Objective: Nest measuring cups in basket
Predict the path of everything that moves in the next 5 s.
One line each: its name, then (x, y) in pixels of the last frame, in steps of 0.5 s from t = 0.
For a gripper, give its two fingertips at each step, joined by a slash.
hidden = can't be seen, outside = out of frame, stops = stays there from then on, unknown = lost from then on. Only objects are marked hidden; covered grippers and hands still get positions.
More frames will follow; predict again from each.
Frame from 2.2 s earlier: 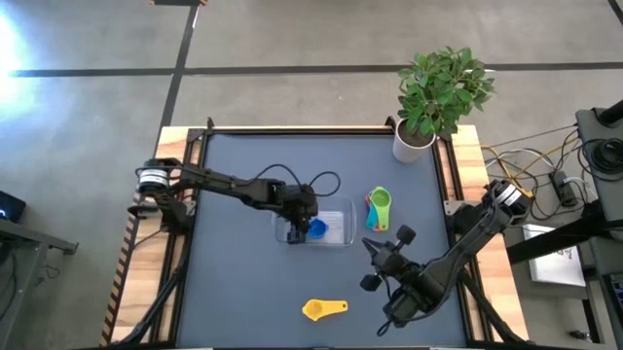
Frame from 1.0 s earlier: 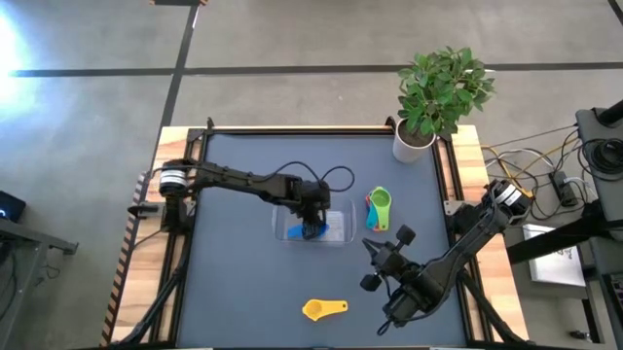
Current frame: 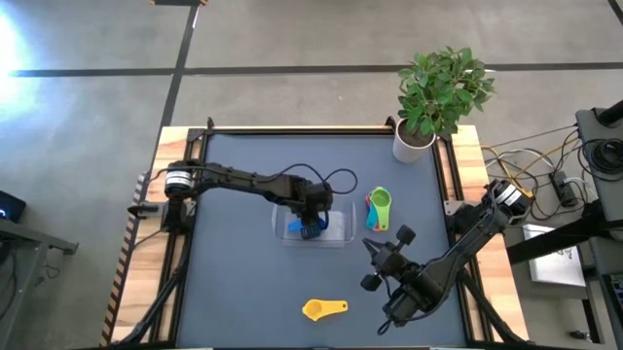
blue measuring cup: (309, 225) (311, 222) (320, 218) (312, 202) (303, 186) (317, 187) (335, 191) (341, 192) stops
robot's left gripper: (314, 221)/(314, 224) (321, 218)/(321, 218) (328, 215)/(328, 215) (315, 187)/(315, 187) (303, 178)/(303, 178) (316, 178)/(316, 178) (336, 180)/(336, 180) stops
robot's right gripper: (364, 239)/(364, 239) (364, 240)/(364, 240) (365, 240)/(365, 239) (347, 257)/(348, 254) (330, 249)/(333, 242) (328, 217)/(332, 210) (326, 208)/(330, 200) (328, 202)/(333, 196) (331, 200)/(336, 194) stops

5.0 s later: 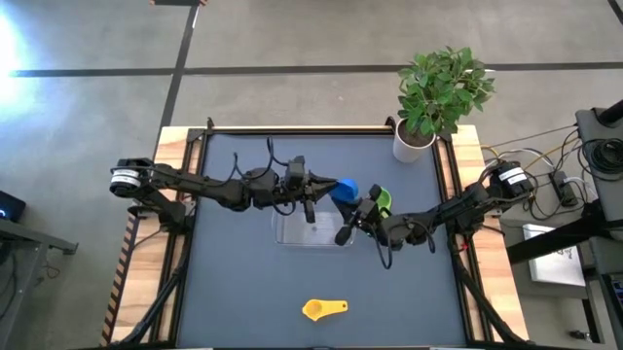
blue measuring cup: (344, 193) (359, 201) (376, 206) (386, 206) (383, 208) (378, 210) stops
robot's left gripper: (339, 183)/(339, 183) (329, 178)/(331, 186) (325, 180)/(328, 189) (325, 180)/(328, 190) (327, 183)/(330, 193) (327, 183)/(330, 193) (327, 184)/(330, 193) (326, 185)/(329, 195) stops
robot's right gripper: (333, 196)/(333, 196) (349, 211)/(349, 211) (373, 223)/(373, 222) (382, 221)/(382, 221) (380, 224)/(380, 224) (379, 222)/(379, 222) (379, 218)/(379, 217) (385, 227)/(389, 224) (382, 206)/(385, 201) stops

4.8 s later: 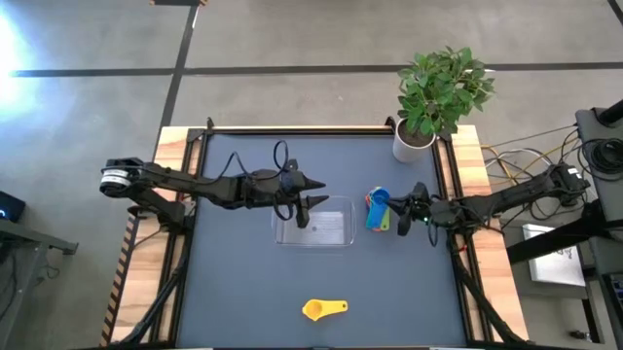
robot's left gripper: (326, 187)/(329, 196) (313, 188)/(316, 198) (295, 188)/(298, 197) (297, 194)/(298, 203) (302, 198)/(303, 207) stops
robot's right gripper: (386, 200)/(386, 200) (370, 222)/(370, 222) (352, 268)/(352, 267) (339, 302)/(339, 295) (329, 314)/(330, 296) (329, 314)/(330, 295) (332, 312)/(334, 293) (331, 311)/(332, 295) (331, 309)/(331, 294) (331, 307)/(331, 296) (333, 304)/(334, 295)

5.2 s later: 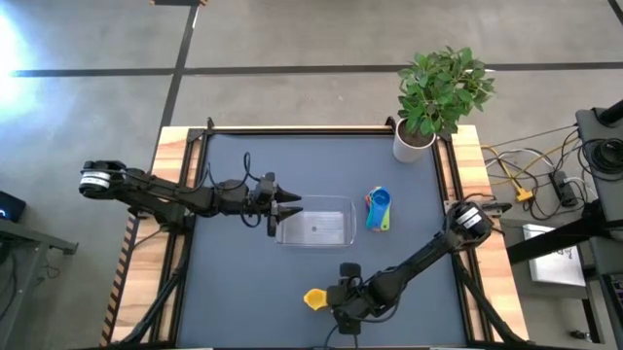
yellow measuring cup: (323, 298) (344, 281) (364, 260) (377, 228) (380, 218) (384, 209) (386, 203) stops
robot's right gripper: (335, 303)/(336, 294) (358, 295)/(360, 286) (372, 273)/(378, 265) (385, 235)/(393, 231) (386, 219)/(393, 216) (388, 214)/(395, 211) (382, 217)/(394, 211) (386, 206)/(400, 200) (404, 207)/(405, 207) (382, 215)/(382, 215) (401, 207)/(401, 207)

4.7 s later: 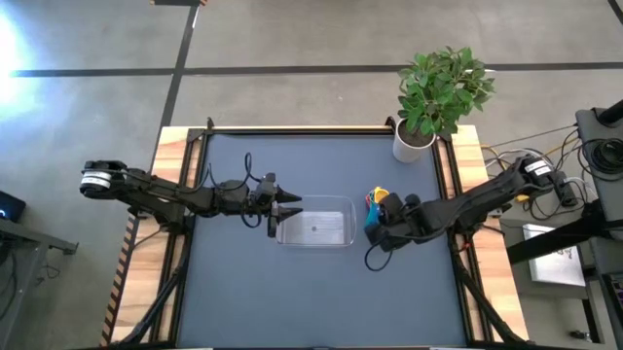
robot's right gripper: (378, 214)/(378, 214) (406, 211)/(406, 211) (401, 216)/(401, 216) (386, 219)/(386, 219) (382, 216)/(383, 215) (372, 218)/(383, 213) (365, 217)/(385, 211) (369, 217)/(390, 212) (372, 211)/(395, 208) (365, 212)/(388, 208) (369, 213)/(392, 211)

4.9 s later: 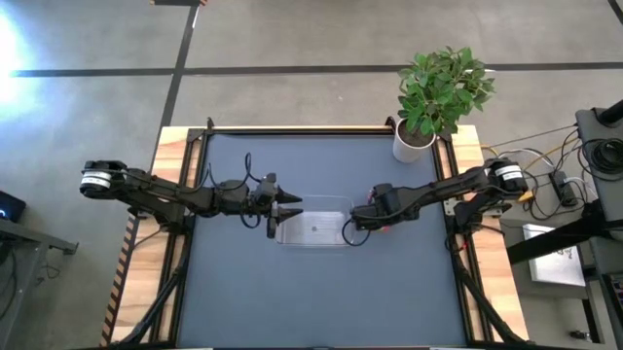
blue measuring cup: hidden hidden hidden hidden (373, 200) (373, 200) (373, 200) (367, 193) (336, 204) (314, 215) (309, 218)
yellow measuring cup: hidden hidden hidden hidden (373, 198) (373, 198) (374, 198) (368, 192) (337, 203) (316, 214) (310, 217)
nested measuring cups (green, teal, red, purple): (379, 207) (380, 205) (379, 202) (378, 202) (374, 201) (371, 201) (371, 201) (363, 193) (332, 204) (311, 215) (307, 219)
robot's left gripper: (303, 201)/(303, 210) (303, 201)/(303, 210) (303, 201)/(303, 210) (303, 201)/(303, 210) (303, 201)/(303, 210) (303, 201)/(303, 211) (303, 202)/(303, 211) (303, 201)/(303, 211) (286, 191)/(287, 200) (270, 185)/(271, 194) (270, 185)/(271, 194)
robot's right gripper: (370, 213)/(393, 211) (369, 212)/(392, 210) (367, 214)/(389, 211) (371, 214)/(386, 211) (375, 214)/(383, 211) (376, 218)/(383, 214) (378, 216)/(385, 212) (370, 209)/(376, 204) (345, 217)/(350, 210) (324, 227)/(327, 218) (323, 223)/(324, 214)

